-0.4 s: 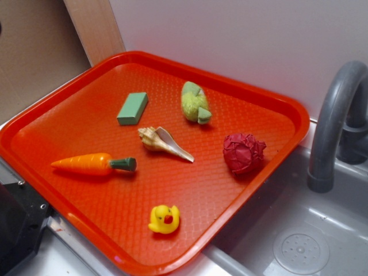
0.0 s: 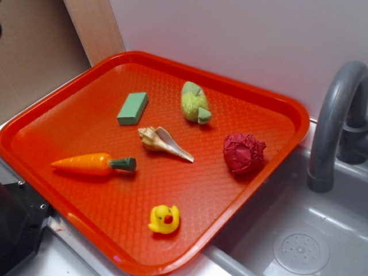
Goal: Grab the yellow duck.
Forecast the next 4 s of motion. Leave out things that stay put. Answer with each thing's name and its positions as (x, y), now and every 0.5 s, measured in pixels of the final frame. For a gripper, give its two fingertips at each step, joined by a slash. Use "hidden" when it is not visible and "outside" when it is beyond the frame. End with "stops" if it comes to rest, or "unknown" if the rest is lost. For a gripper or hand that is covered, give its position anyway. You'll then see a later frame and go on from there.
yellow rubber duck: (164, 220) (164, 220) (164, 220) (164, 220) (164, 220) (164, 220) (167, 217) (154, 176) (131, 92)
robot's right gripper: outside outside/(54, 16) (90, 17)/(65, 58) (135, 96)/(95, 139) (154, 148)/(117, 187) (159, 193)/(121, 234) (181, 203)/(157, 245) (169, 189)/(151, 219) (133, 81)/(134, 111)

